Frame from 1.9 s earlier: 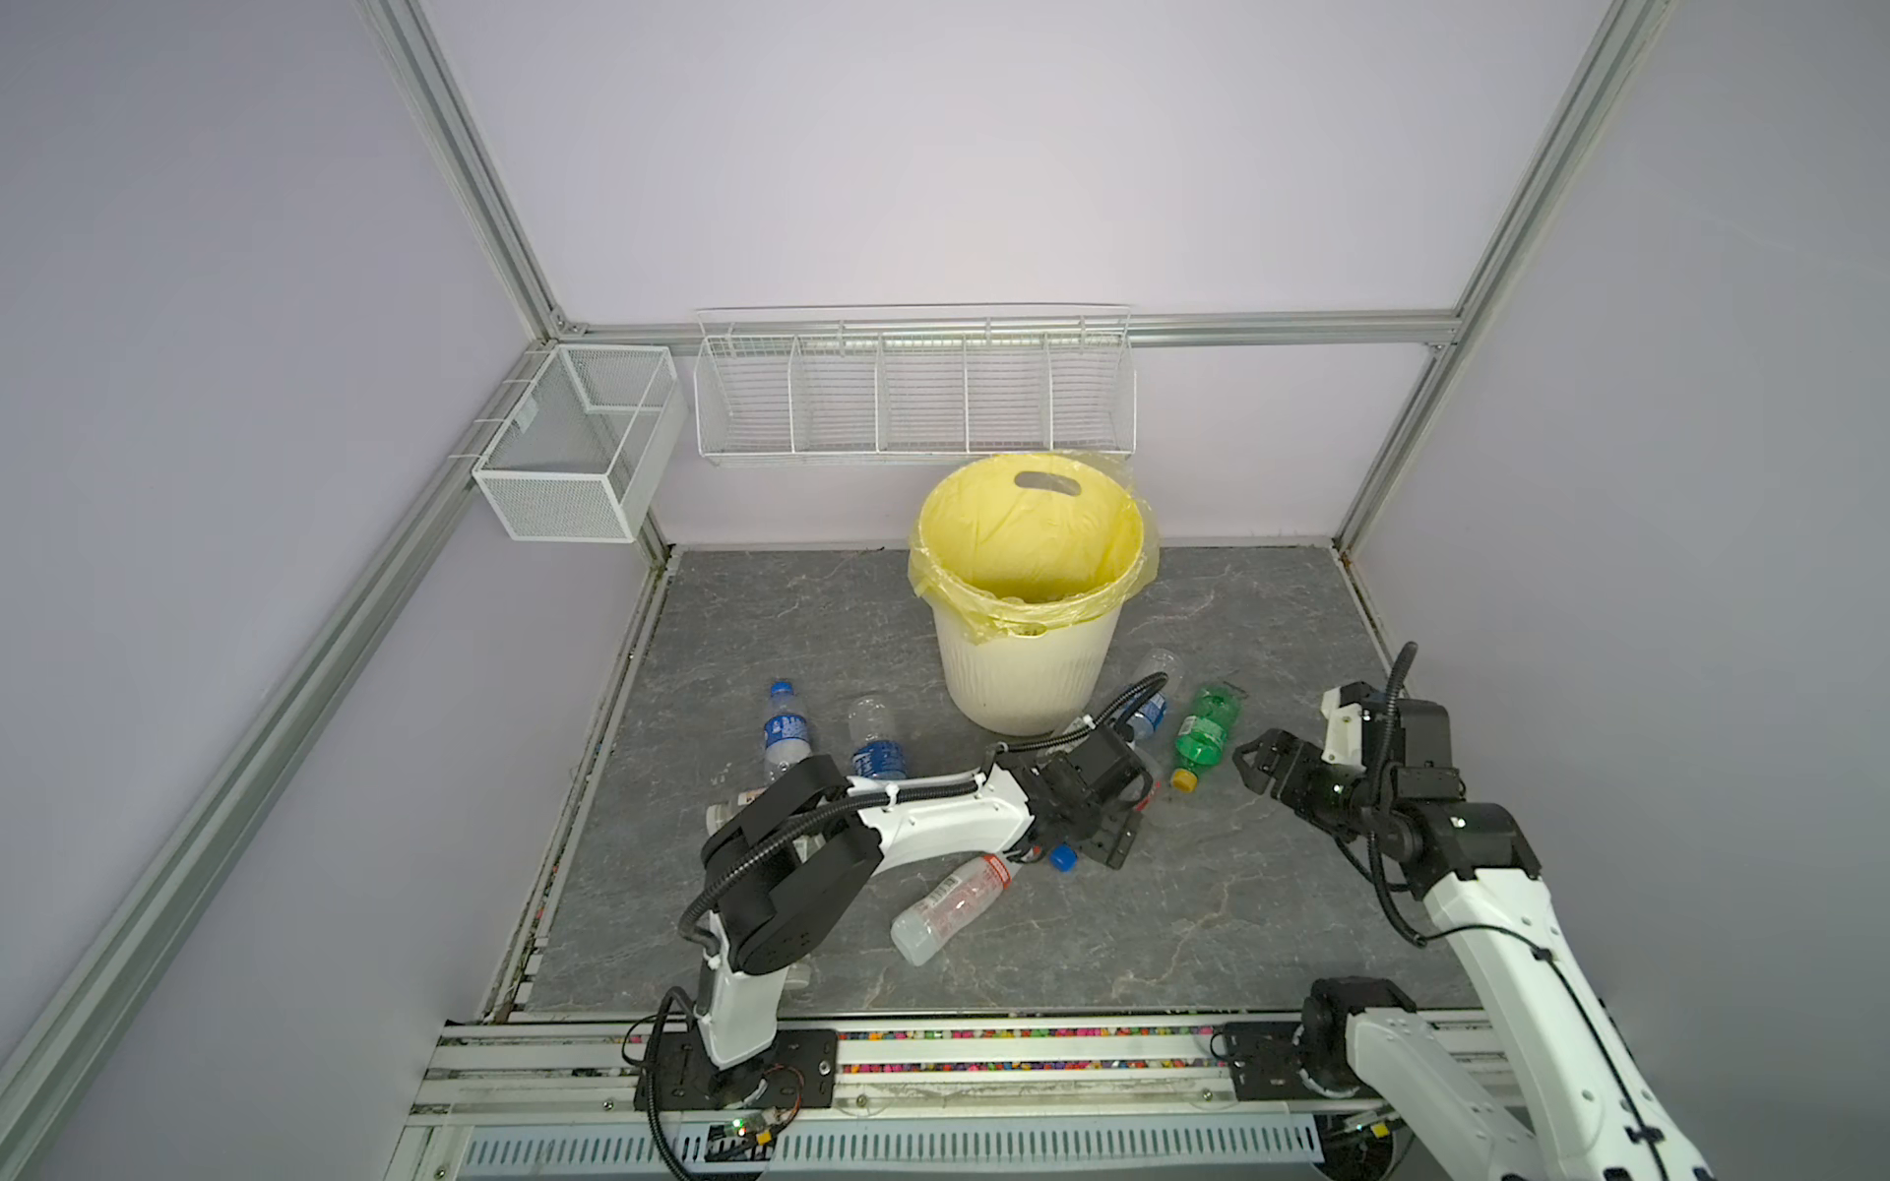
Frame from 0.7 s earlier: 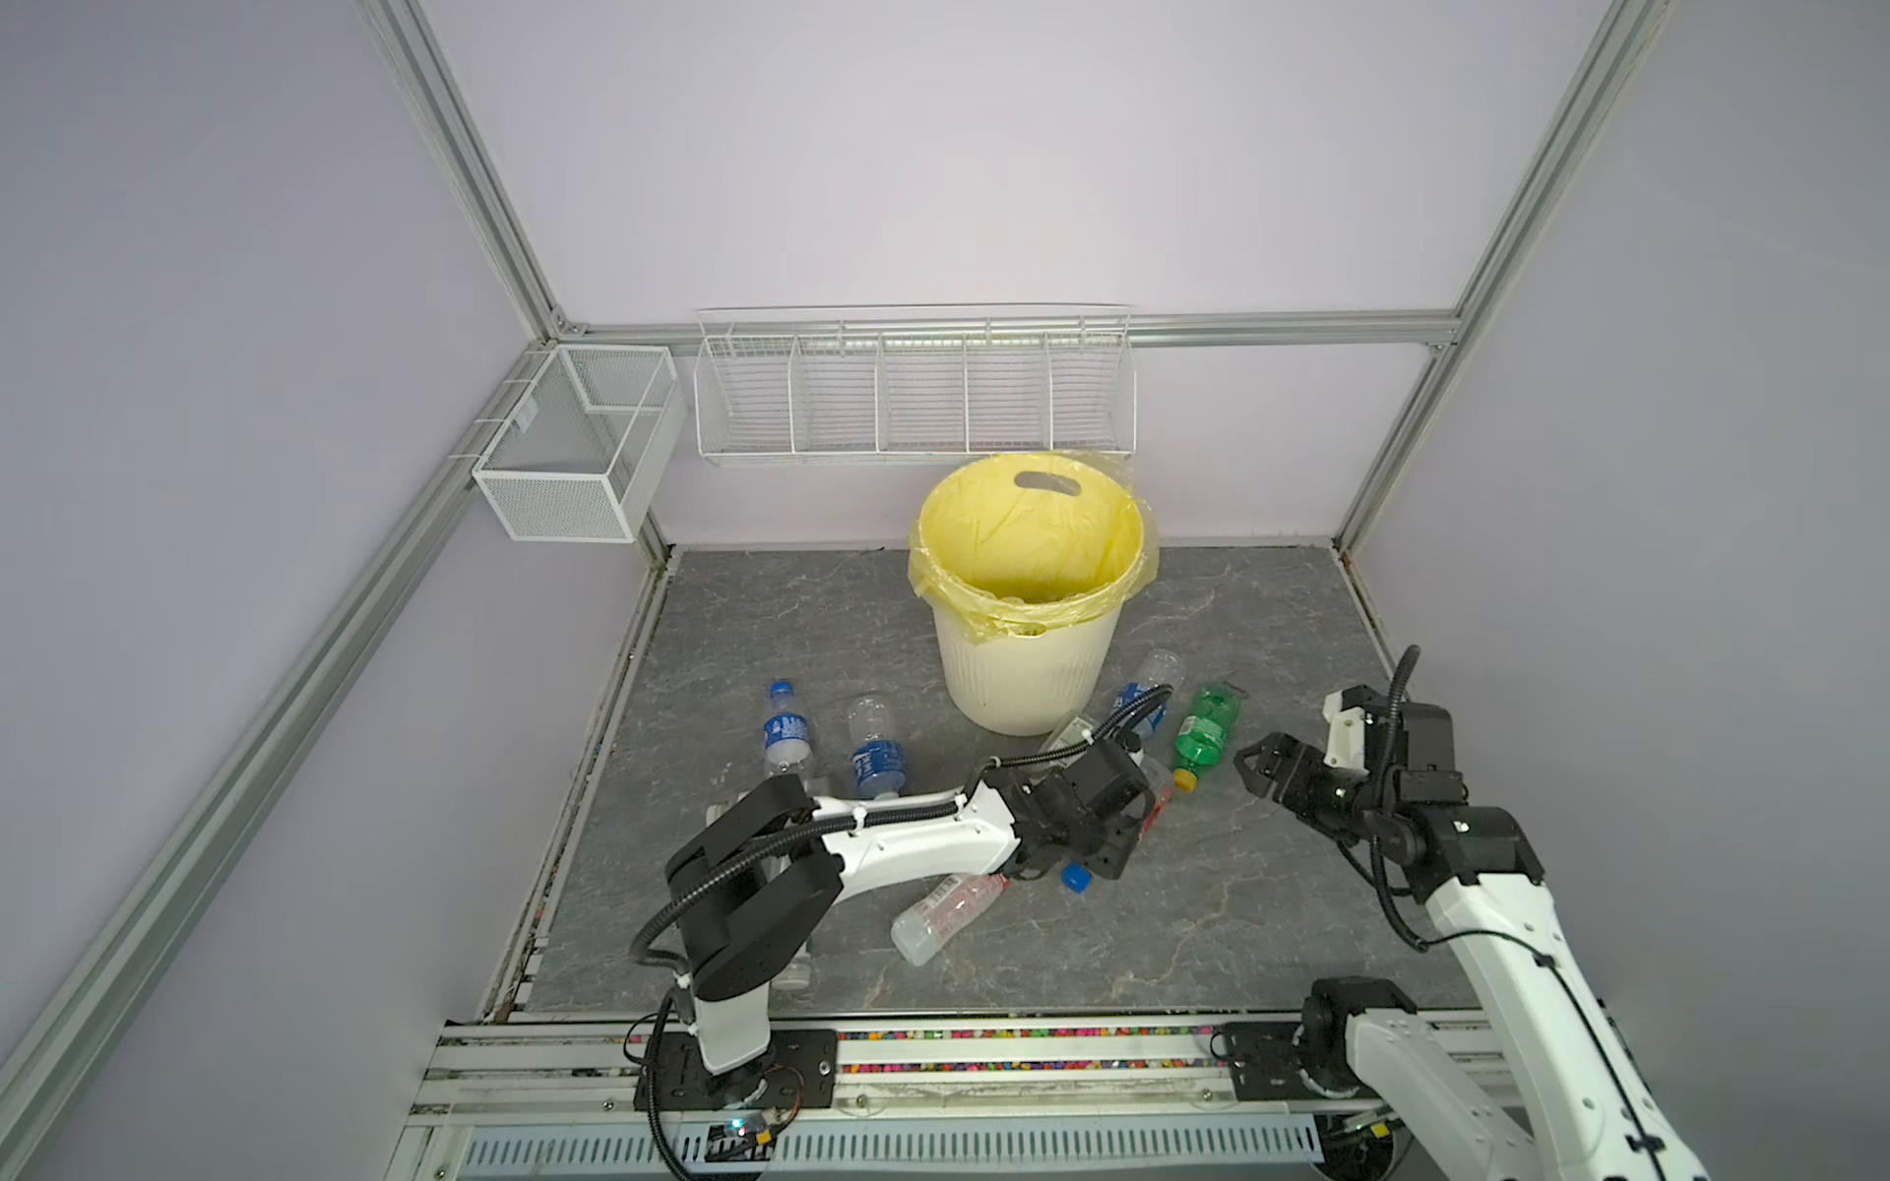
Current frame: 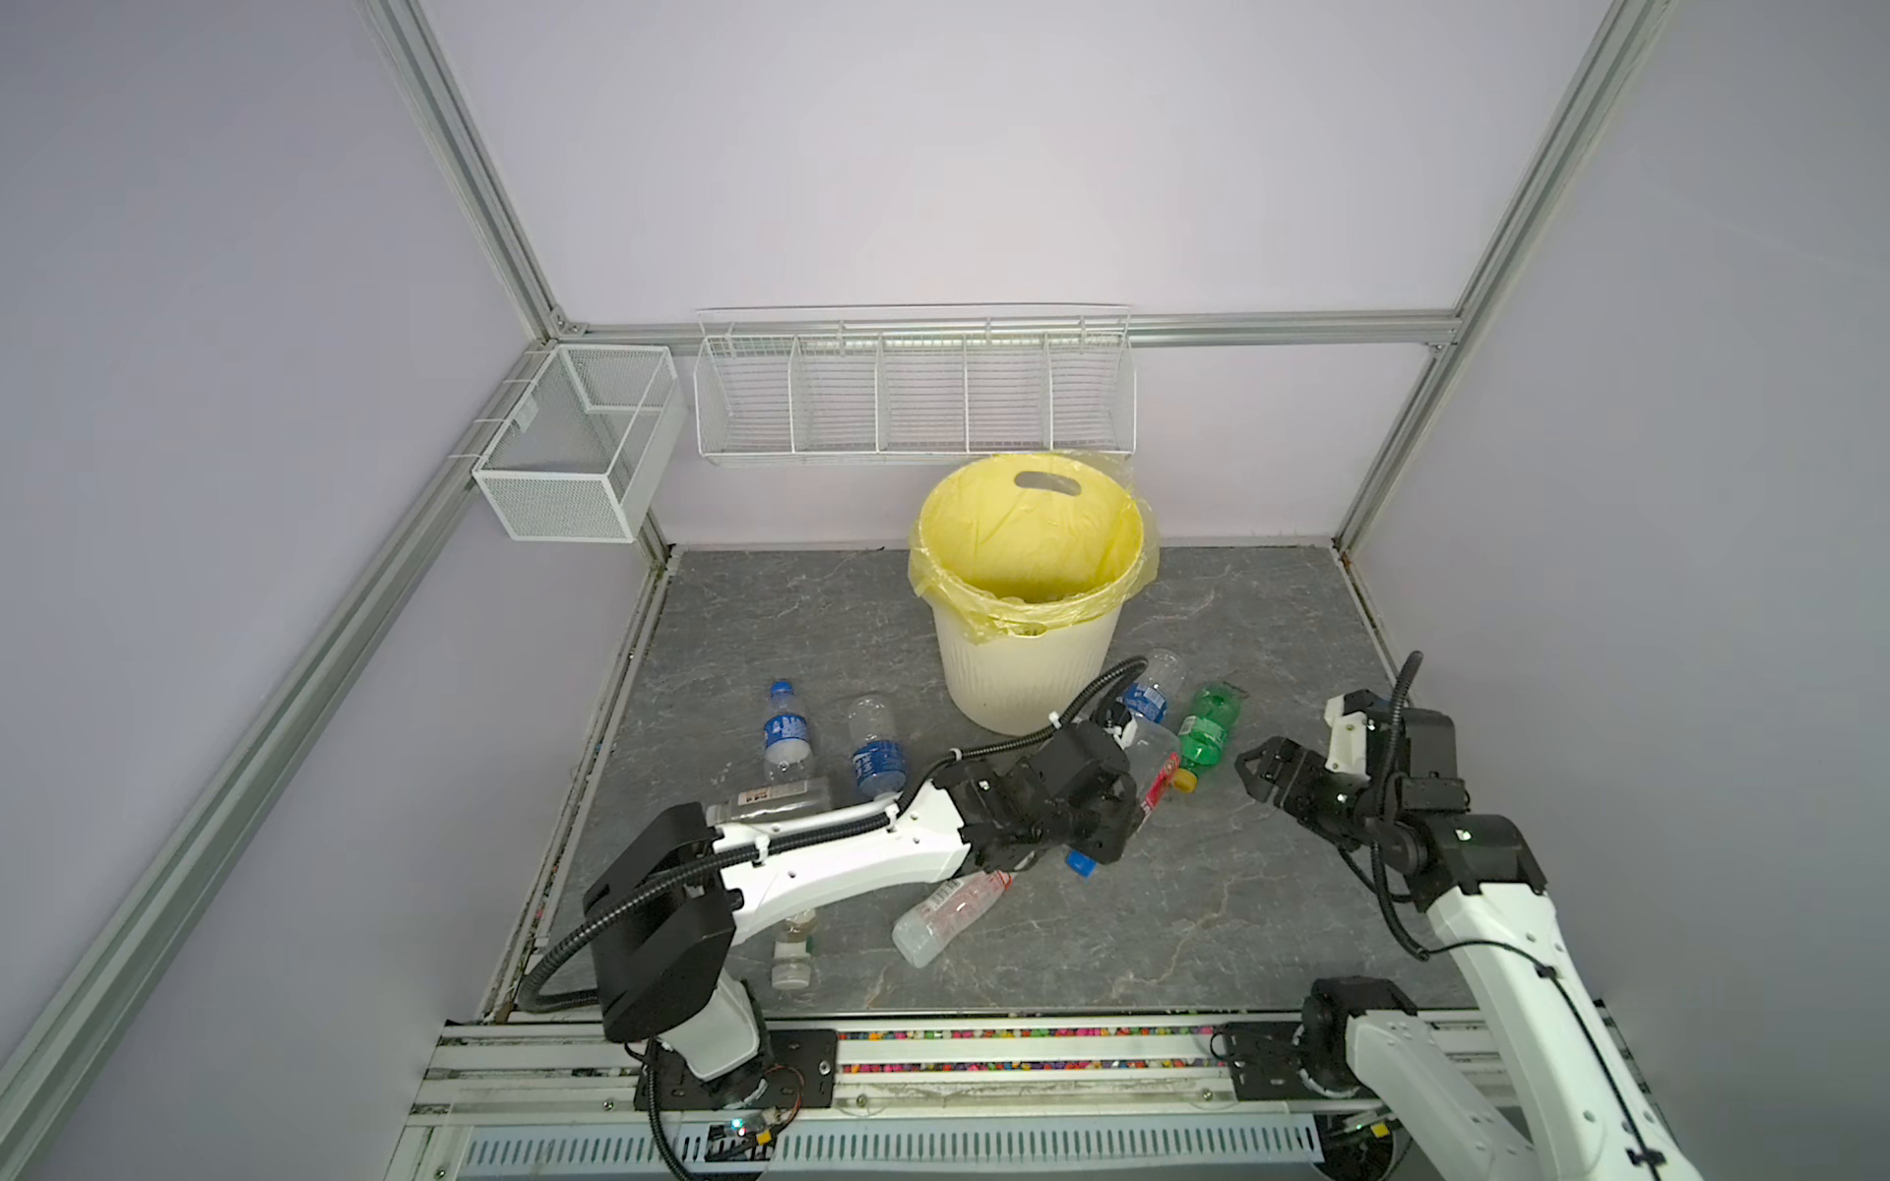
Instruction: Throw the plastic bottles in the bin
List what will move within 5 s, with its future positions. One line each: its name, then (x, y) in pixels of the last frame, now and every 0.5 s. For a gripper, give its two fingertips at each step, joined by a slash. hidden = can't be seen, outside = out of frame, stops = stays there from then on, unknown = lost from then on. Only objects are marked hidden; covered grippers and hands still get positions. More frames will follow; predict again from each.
clear bottle with red and blue label: (1131, 785) (1134, 762) (1122, 750) (1070, 706) (969, 682) (921, 677) (932, 550) (991, 567) (1005, 584) stops
left gripper: (1119, 856)/(1093, 818) (1119, 836)/(1087, 797) (1113, 818)/(1075, 782) (1072, 766)/(1031, 751) (984, 738)/(940, 734) (941, 730)/(897, 730) (961, 584)/(916, 584) (1006, 540)/(991, 503) (996, 573)/(997, 518) (967, 643)/(970, 590) (955, 701)/(958, 653)

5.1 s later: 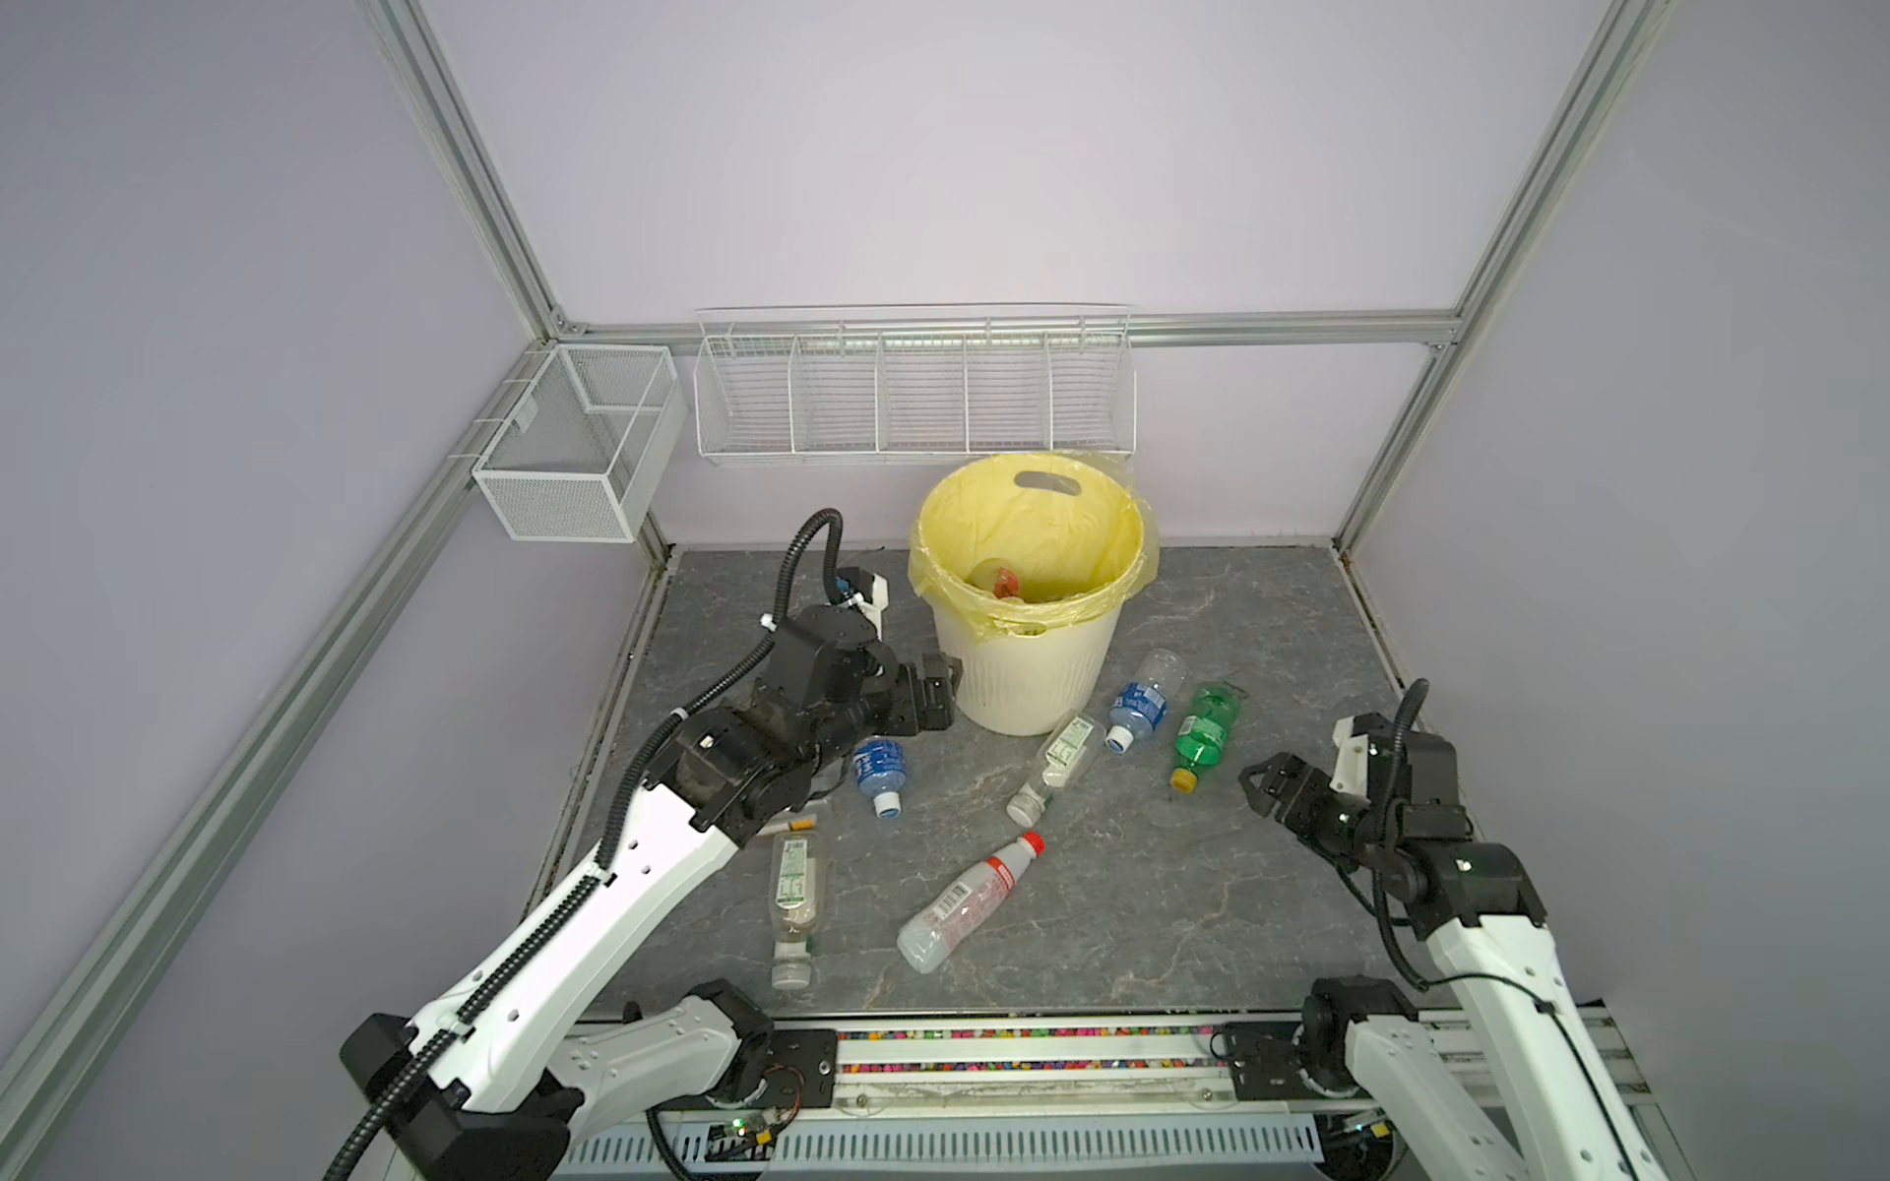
clear bottle with red cap: (966, 903) (966, 903) (966, 903) (966, 903) (966, 906) (976, 914) (972, 915) (969, 913) (970, 899) (974, 877) (966, 839)
left gripper: (954, 712)/(957, 664) (964, 783)/(970, 738) (976, 853)/(982, 807) (996, 881)/(1000, 836) (1007, 892)/(1010, 844) (1012, 918)/(979, 883) (1003, 921)/(969, 894) (999, 919)/(964, 892) (997, 904)/(961, 878) (1004, 880)/(966, 856) (995, 839)/(954, 818)

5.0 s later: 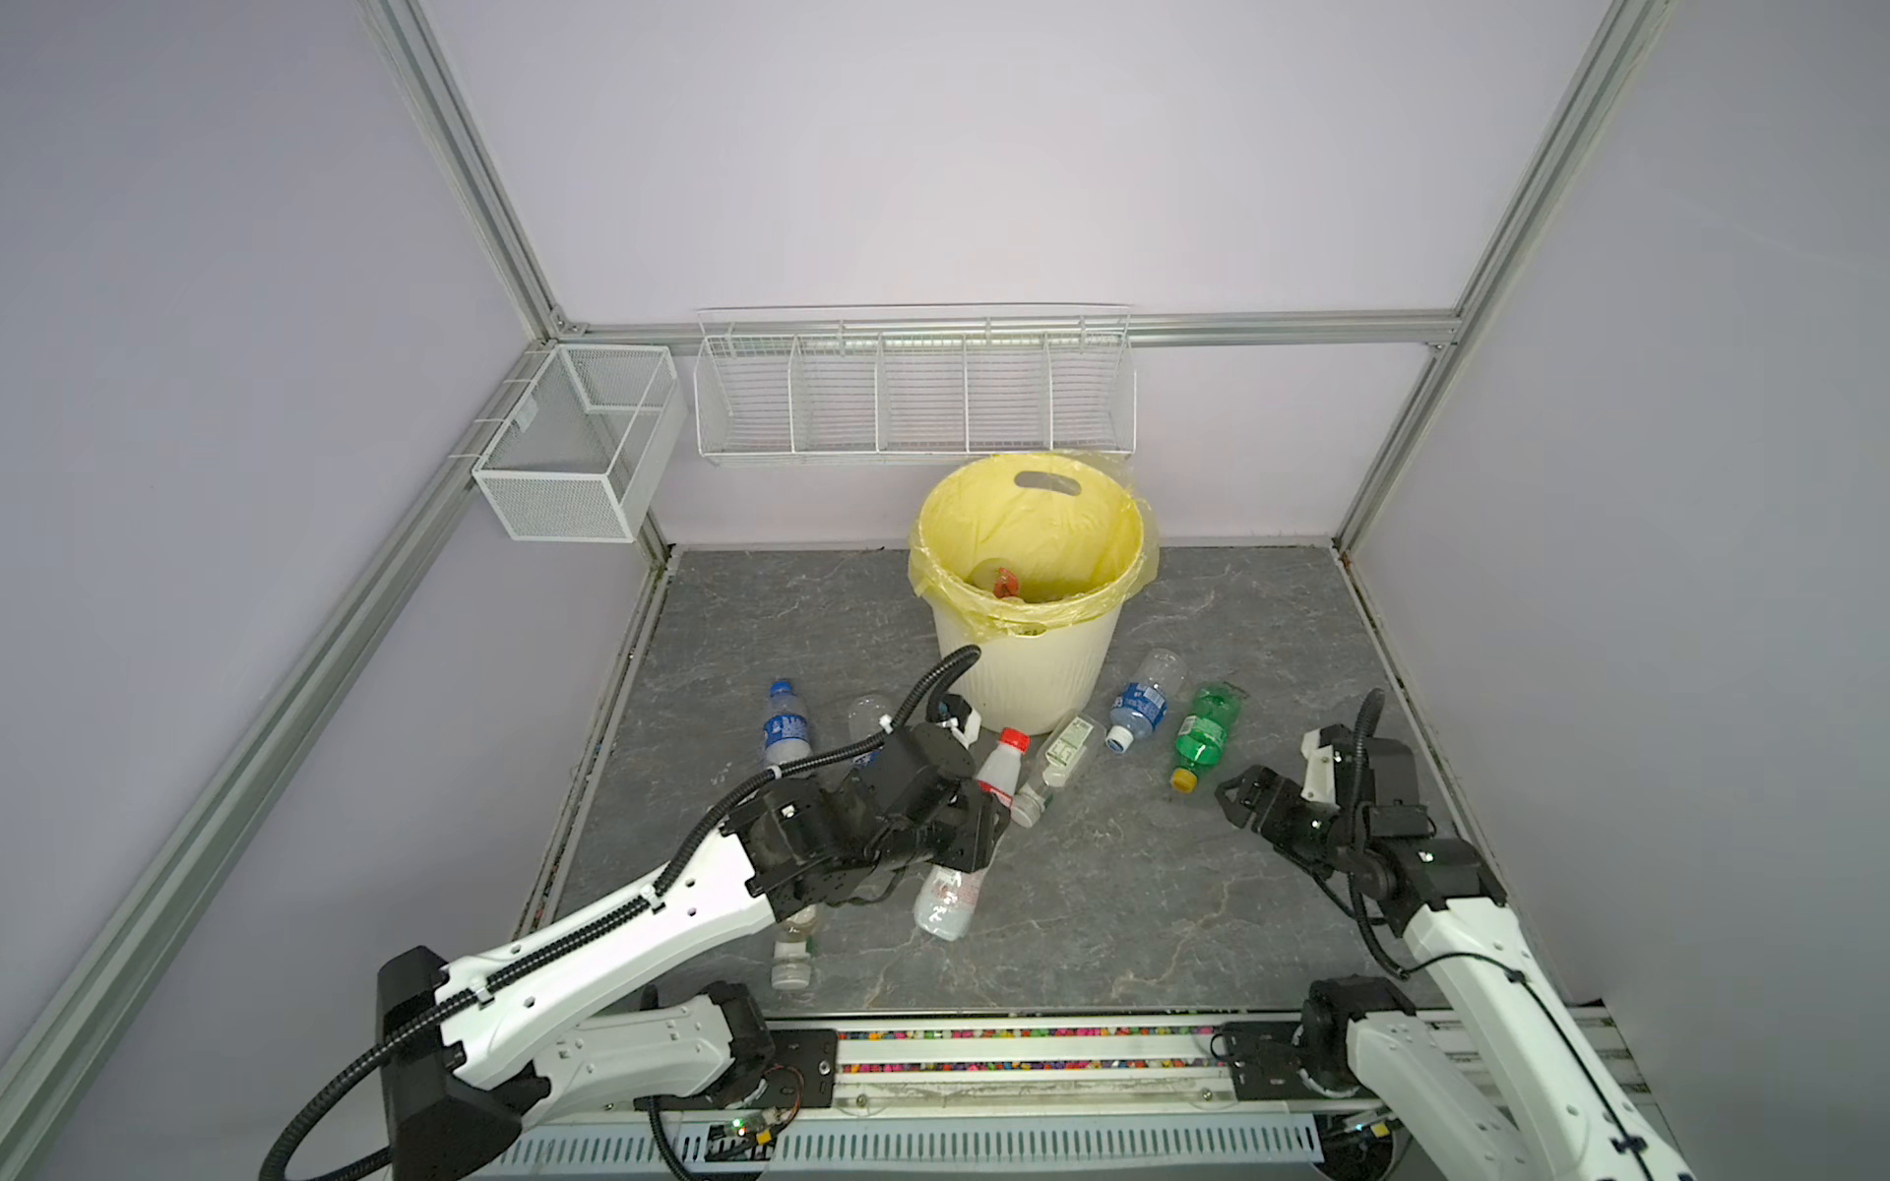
clear bottle with red cap: (966, 839) (954, 782) (946, 733) (938, 684) (930, 635) (1028, 558) (1028, 593) stops
left gripper: (995, 839)/(954, 818) (978, 791)/(936, 774) (970, 746)/(929, 723) (962, 701)/(922, 673) (954, 655)/(916, 623) (1063, 455)/(1045, 396) (995, 484)/(989, 419) (974, 605)/(974, 546) (956, 663)/(957, 610) (934, 703)/(929, 650) (913, 747)/(906, 694)
right gripper: (1217, 791)/(1232, 818) (1217, 791)/(1232, 818) (1217, 789)/(1232, 817) (1217, 787)/(1232, 816) (1217, 785)/(1232, 815) (1220, 788)/(1234, 818) (1225, 794)/(1240, 824) (1223, 794)/(1237, 824) (1217, 790)/(1232, 816) (1218, 765)/(1228, 788) (1209, 724)/(1212, 750)

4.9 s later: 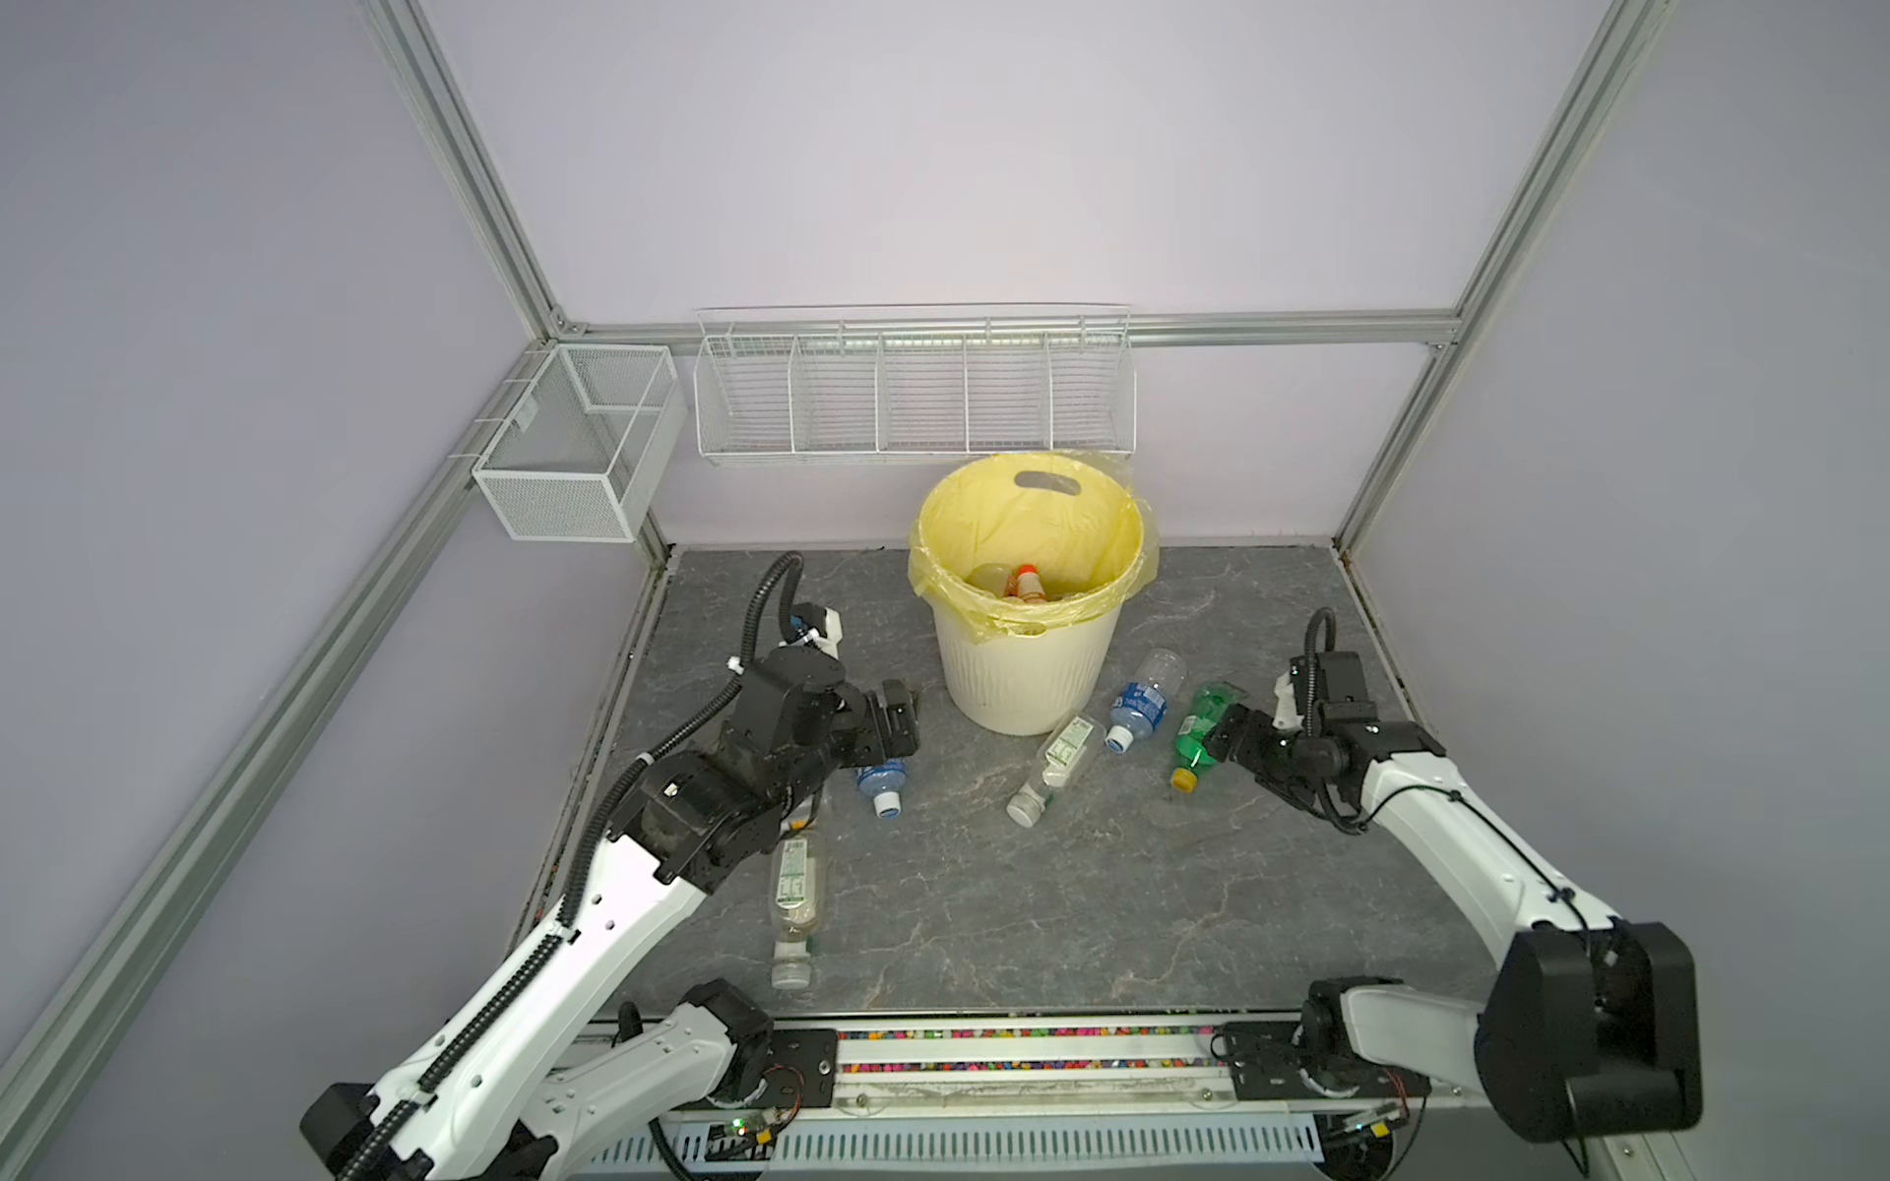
green bottle with yellow cap: (1205, 732) (1205, 732) (1205, 732) (1205, 732) (1203, 732) (1203, 731) (1210, 730) (1224, 730) (1239, 703) (1250, 644) (1261, 653)
left gripper: (916, 741)/(910, 688) (901, 771)/(892, 720) (891, 782)/(882, 732) (883, 788)/(874, 738) (879, 796)/(870, 744) (877, 801)/(868, 748) (879, 803)/(869, 750) (885, 798)/(872, 746) (891, 791)/(876, 740) stops
right gripper: (1211, 729)/(1214, 753) (1203, 705)/(1206, 738) (1198, 702)/(1206, 738) (1193, 706)/(1208, 741) (1191, 709)/(1212, 739) (1190, 714)/(1215, 738) (1194, 720)/(1220, 742) (1206, 723)/(1233, 748) (1220, 701)/(1248, 730) (1230, 646)/(1261, 680) (1243, 658)/(1276, 700)

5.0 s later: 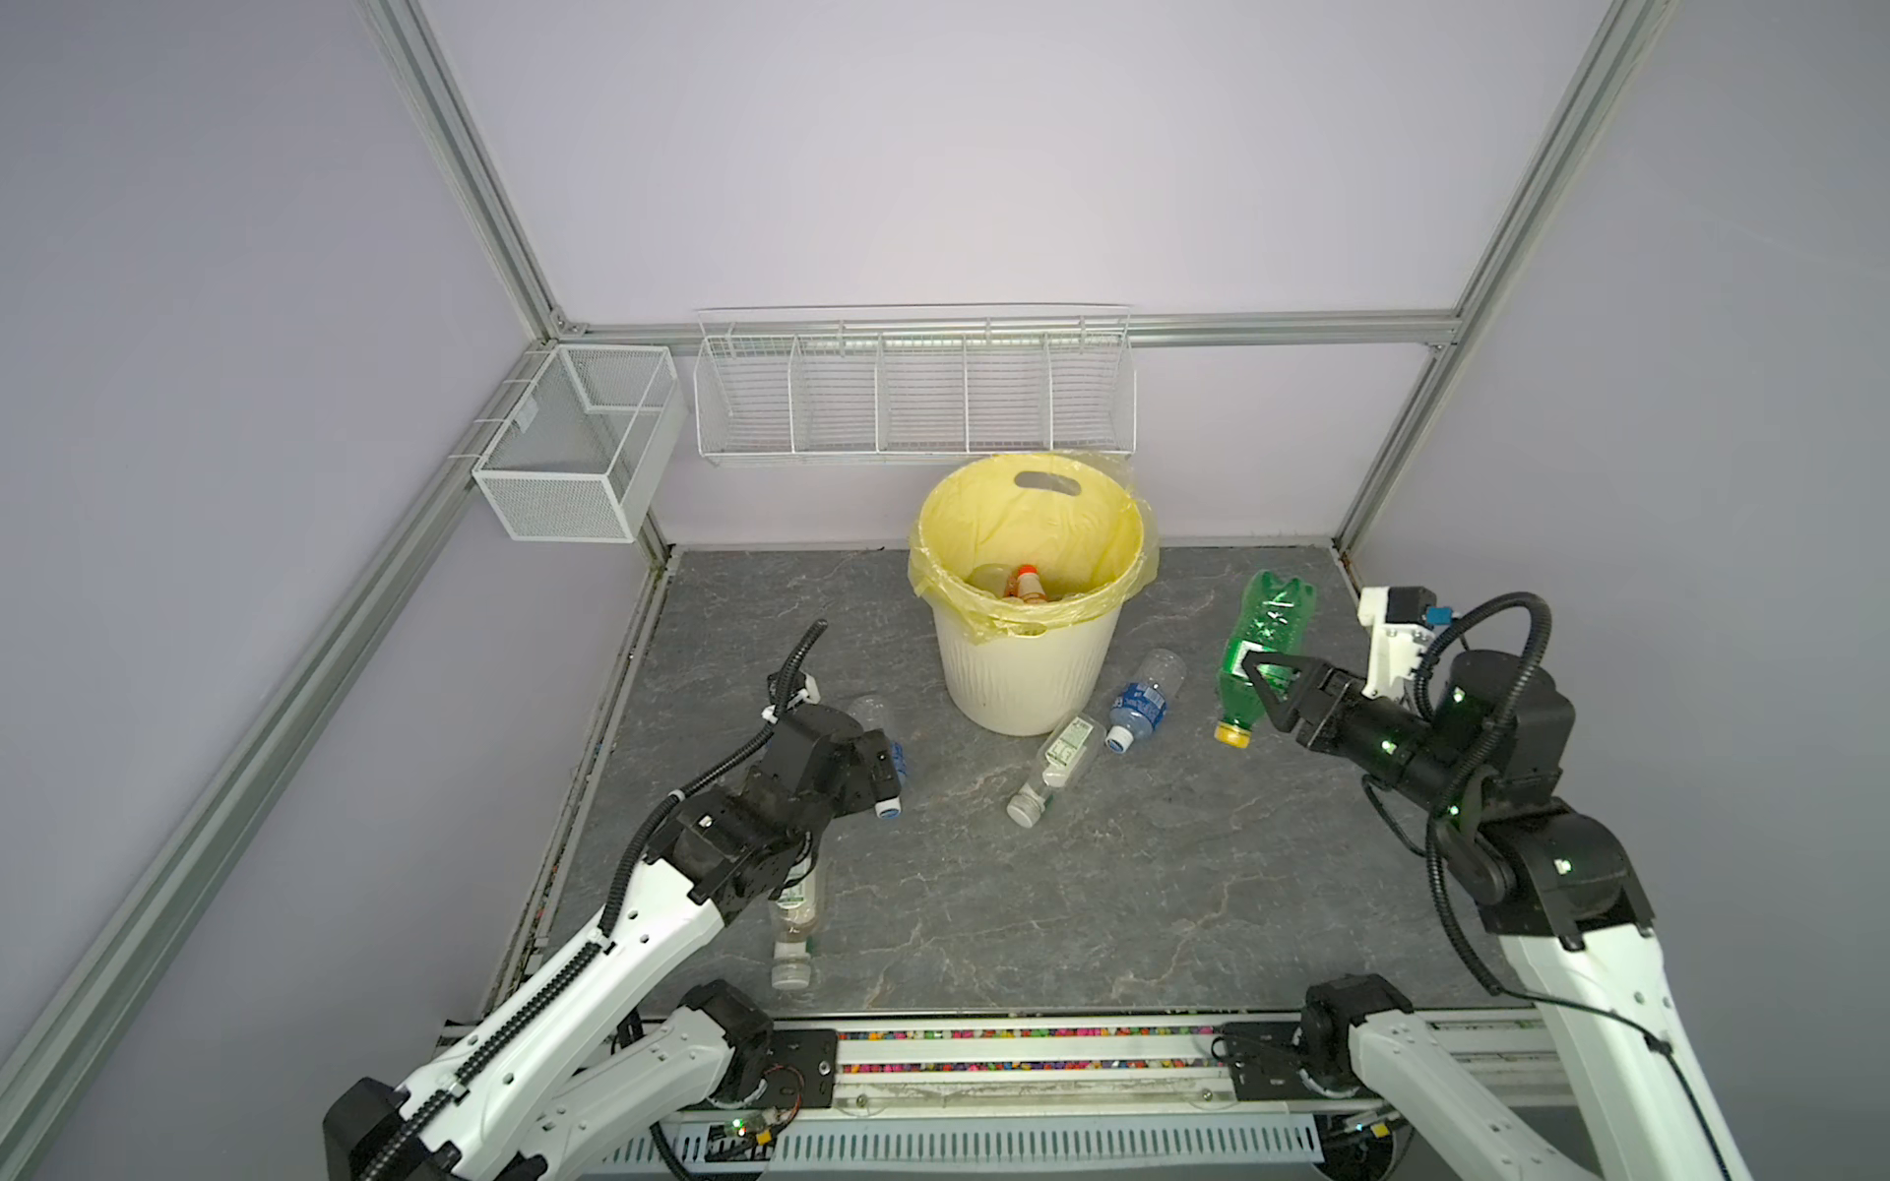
green bottle with yellow cap: (1261, 653) (1232, 620) (1158, 602) (1084, 583) (1054, 576) stops
left gripper: (898, 788)/(886, 735) (901, 788)/(886, 738) (901, 790)/(887, 739) (901, 791)/(888, 741) (910, 800)/(900, 750) (926, 813)/(919, 765) (942, 827)/(938, 779) (973, 838)/(972, 791) (1018, 834)/(1021, 787) (1049, 831)/(1055, 784) (1062, 830)/(1059, 779)
right gripper: (1243, 658)/(1276, 700) (1217, 623)/(1246, 664) (1191, 625)/(1222, 670) (1165, 628)/(1197, 677) (1158, 649)/(1182, 696) (1163, 682)/(1173, 725) (1168, 716)/(1164, 753) (1173, 724)/(1166, 758) (1188, 733)/(1191, 765) (1196, 745)/(1207, 775) (1196, 749)/(1210, 779)

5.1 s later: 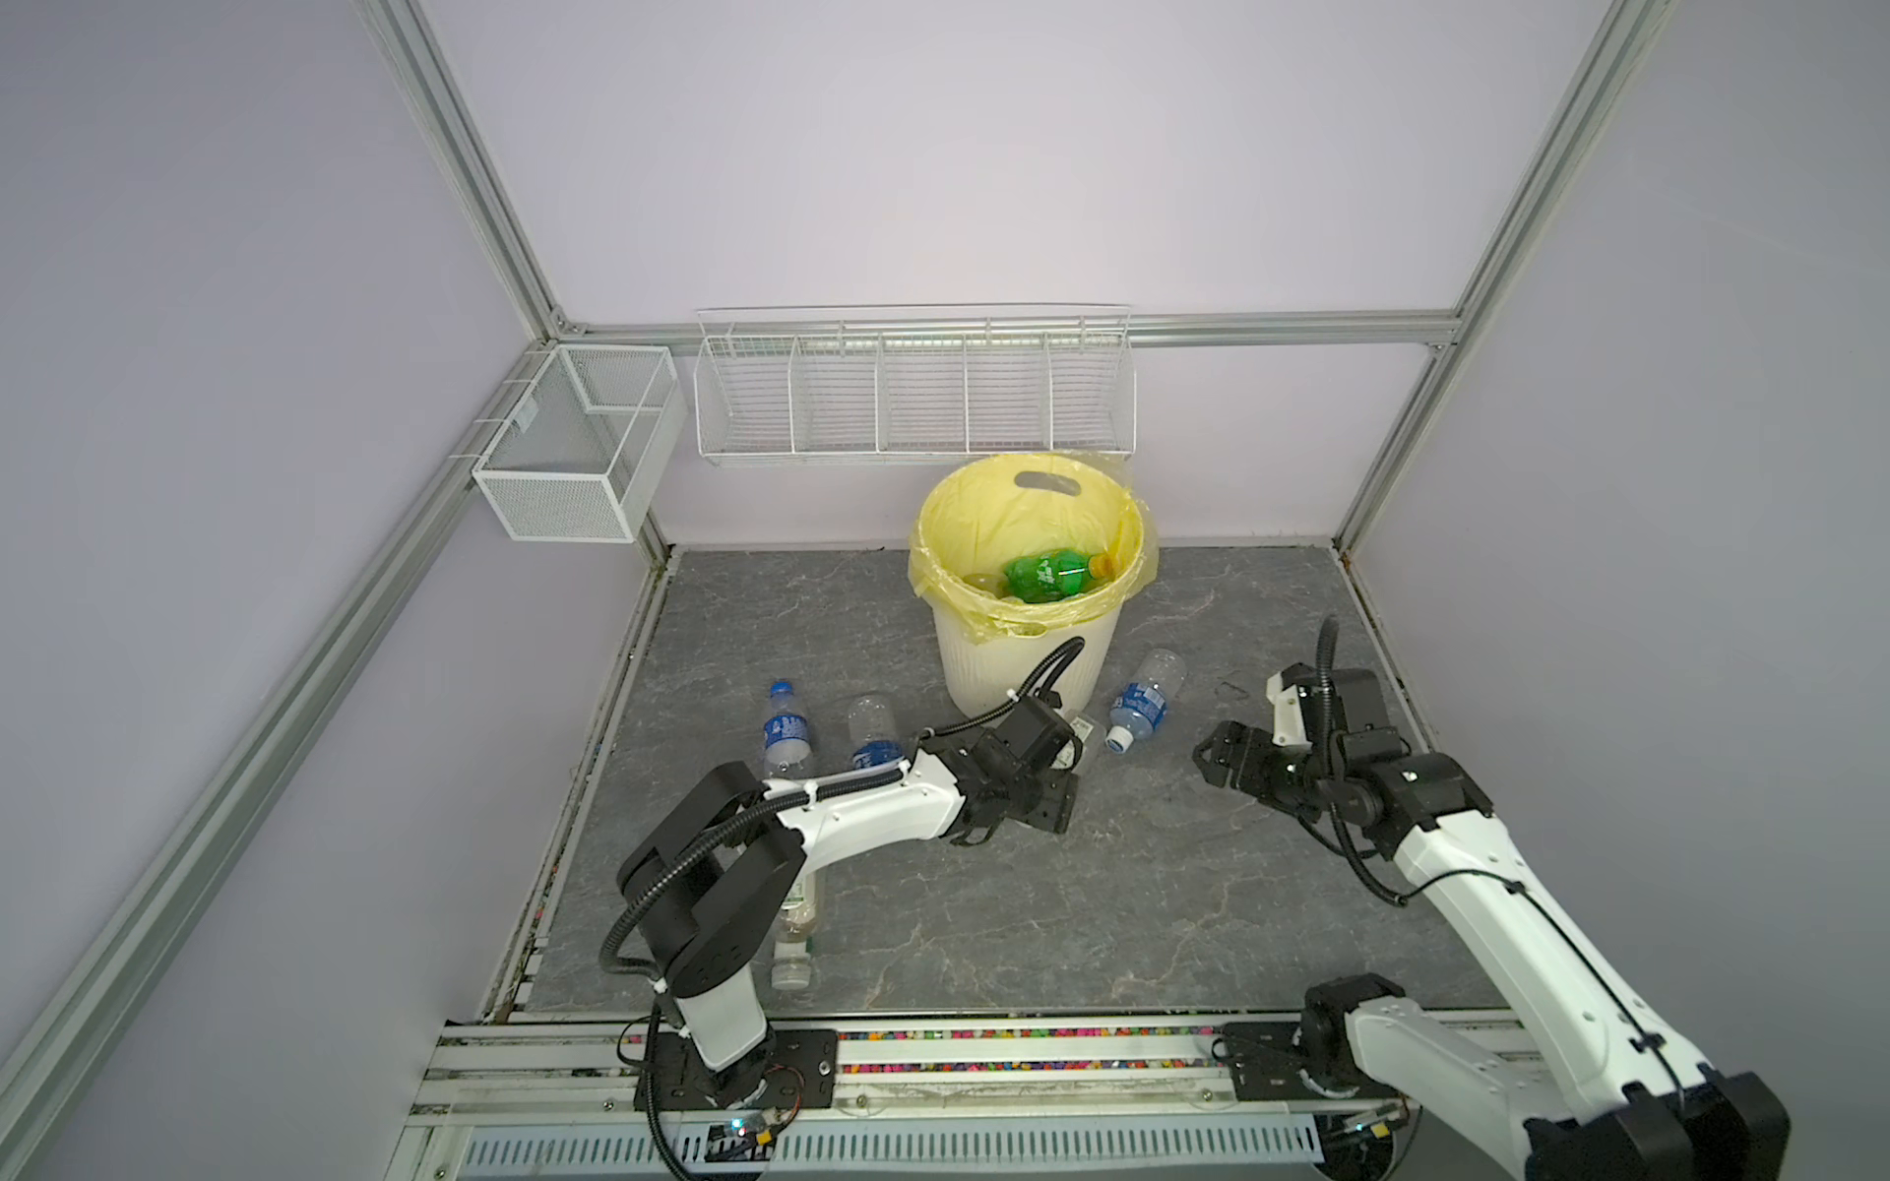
clear square bottle with pale green label: (1057, 768) (1057, 768) (1057, 768) (1056, 768) (1053, 770) (1047, 771) (1040, 762) (1026, 755) (985, 757) (923, 743) (895, 741)
left gripper: (1063, 830)/(1057, 777) (1060, 833)/(1036, 788) (1054, 833)/(1028, 794) (1053, 840)/(1023, 804) (1047, 845)/(1018, 810) (1039, 854)/(1011, 816) (1030, 843)/(1005, 809) (1022, 824)/(991, 802) (987, 820)/(952, 805) (934, 814)/(898, 804) (910, 812)/(871, 806)

